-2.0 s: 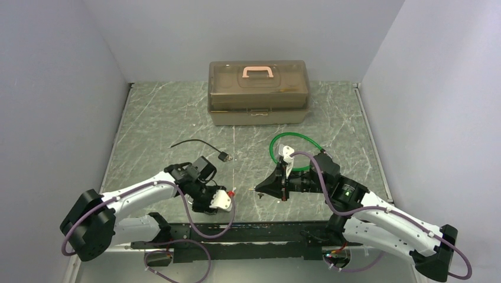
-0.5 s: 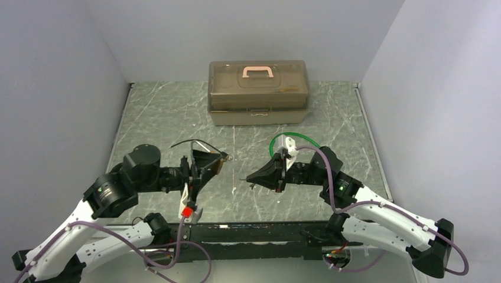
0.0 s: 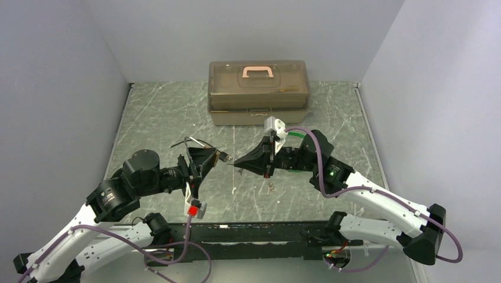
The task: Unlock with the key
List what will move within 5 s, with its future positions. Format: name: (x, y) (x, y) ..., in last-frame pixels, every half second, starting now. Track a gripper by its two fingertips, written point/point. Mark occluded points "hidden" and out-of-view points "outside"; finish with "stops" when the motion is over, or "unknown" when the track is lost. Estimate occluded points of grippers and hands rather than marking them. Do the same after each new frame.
brass padlock with long shackle: (204, 150) (200, 146) (200, 147) (200, 147) (200, 146) (200, 145) (198, 143) (197, 142) (195, 140) stops
small silver key on ring: (237, 166) (229, 162) (228, 160) (226, 159) (224, 157) (223, 157) (222, 155) (220, 154) (219, 153) stops
robot's left gripper: (216, 152)/(213, 164) (213, 147)/(212, 159) (214, 148)/(213, 160) (214, 148)/(213, 160) (214, 148)/(213, 160) (213, 146)/(212, 158) (213, 143)/(211, 156) (211, 141)/(210, 154) (209, 140)/(209, 154) (209, 140)/(208, 154) (209, 144)/(206, 157)
robot's right gripper: (234, 163)/(234, 163) (228, 159)/(228, 159) (226, 157)/(226, 156) (223, 156)/(223, 156) (222, 155)/(222, 155) (222, 153)/(222, 153) (220, 152)/(220, 152) (216, 151)/(216, 151) (215, 150)/(215, 150) (214, 150)/(214, 150) (212, 154)/(213, 153)

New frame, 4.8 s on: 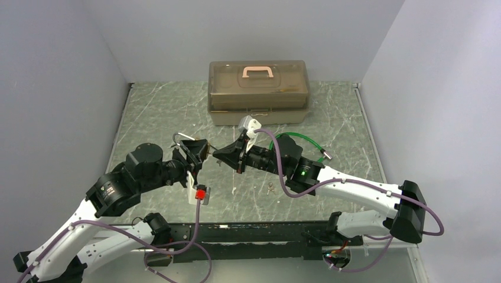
brass padlock with long shackle: (193, 143) (193, 140) (190, 142) (187, 141) (187, 141) (185, 142) (183, 144) (182, 145) (182, 146) (182, 146) (188, 148)
small silver key on ring: (216, 156) (218, 152) (215, 156) (211, 154) (211, 154) (210, 155) (207, 157) (205, 158) (205, 160) (204, 160) (211, 161)
robot's right gripper: (212, 154)/(213, 154) (212, 149)/(212, 149) (210, 154)/(210, 153) (208, 151)/(208, 151) (207, 149)/(207, 149) (206, 152)/(206, 151) (203, 154)/(203, 154) (202, 155)/(202, 155) (200, 155)/(200, 154) (198, 157)/(199, 157) (198, 177)/(208, 157)

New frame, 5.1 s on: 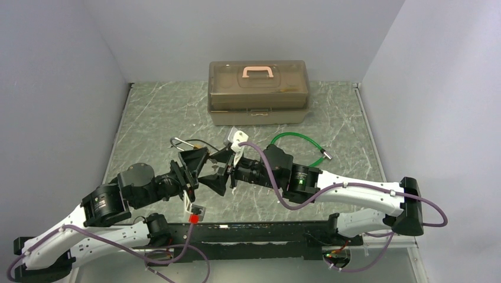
brass padlock with long shackle: (190, 149) (199, 153) (203, 157) (203, 156) (205, 161) (215, 179) (213, 179) (206, 180) (204, 183) (205, 186) (205, 181)
small silver key on ring: (213, 161) (221, 163) (224, 170) (225, 166) (223, 162) hidden hidden hidden hidden (230, 189) (228, 183)
robot's left gripper: (209, 153)/(207, 162) (216, 160)/(214, 169) (220, 163)/(217, 172) (221, 164)/(218, 172) (221, 158)/(216, 173) (213, 153)/(209, 184) (217, 171)/(211, 197) (215, 182)/(212, 197) (215, 185)/(214, 191) (214, 189)/(213, 193) (213, 181)/(213, 186)
robot's right gripper: (198, 177)/(208, 156) (206, 167)/(217, 148) (217, 171)/(225, 148) (209, 172)/(215, 157) (209, 165)/(211, 162) (225, 183)/(226, 179) (221, 184)/(221, 179) (214, 187)/(214, 182) (214, 190)/(214, 184) (235, 183)/(237, 157) (229, 181)/(230, 170)

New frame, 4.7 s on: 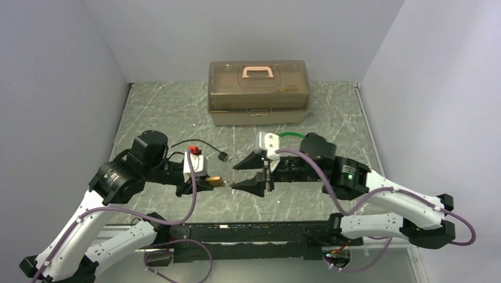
robot's right gripper: (232, 185)/(233, 168) (231, 180)/(231, 170) (233, 178)/(233, 171) (232, 179)/(232, 173) (233, 179)/(233, 173) (240, 177)/(240, 166) (236, 183)/(236, 174) (233, 183)/(233, 177) (232, 182)/(232, 181) (226, 188)/(225, 188) (224, 194)/(225, 178)

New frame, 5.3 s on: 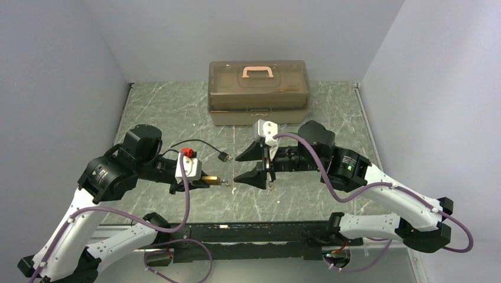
robot's left gripper: (210, 181)/(210, 186) (211, 180)/(210, 185) (211, 179)/(211, 184) (210, 178)/(210, 183) (207, 173)/(206, 178) (205, 167)/(205, 172) (205, 171)/(204, 175) stops
robot's right gripper: (234, 179)/(235, 160) (225, 181)/(226, 172) (223, 183)/(223, 178) (220, 184)/(220, 180) (216, 180)/(217, 177) (215, 176)/(215, 173) (232, 168)/(233, 161) (225, 183)/(226, 171) (223, 180)/(224, 172) (220, 180)/(220, 180) (219, 180)/(219, 180)

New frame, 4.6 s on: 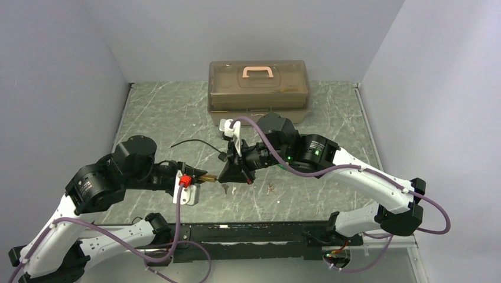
brass padlock with long shackle: (199, 176) (199, 176) (204, 177) (209, 176) (210, 178) (212, 179) (214, 173) (212, 173) (208, 175) (200, 180) (196, 177)
small silver key on ring: (222, 184) (222, 181) (227, 182) (232, 184) (234, 187) (235, 186) hidden hidden (222, 179) hidden hidden
robot's left gripper: (206, 175)/(206, 179) (207, 173)/(206, 178) (210, 175)/(210, 180) (219, 177)/(219, 182) (218, 178)/(218, 182) (206, 167)/(202, 195) (198, 167)/(197, 179) (194, 173)/(192, 182) (194, 166)/(192, 194) (178, 148)/(185, 177) (169, 158)/(177, 187)
robot's right gripper: (219, 180)/(219, 179) (219, 180)/(219, 180) (229, 182)/(231, 159) (221, 184)/(222, 165) (219, 177)/(219, 175) (226, 175)/(227, 172) (223, 175)/(224, 172) (218, 169)/(219, 167) (211, 173)/(212, 172) (205, 180)/(206, 180) (203, 175)/(204, 174)

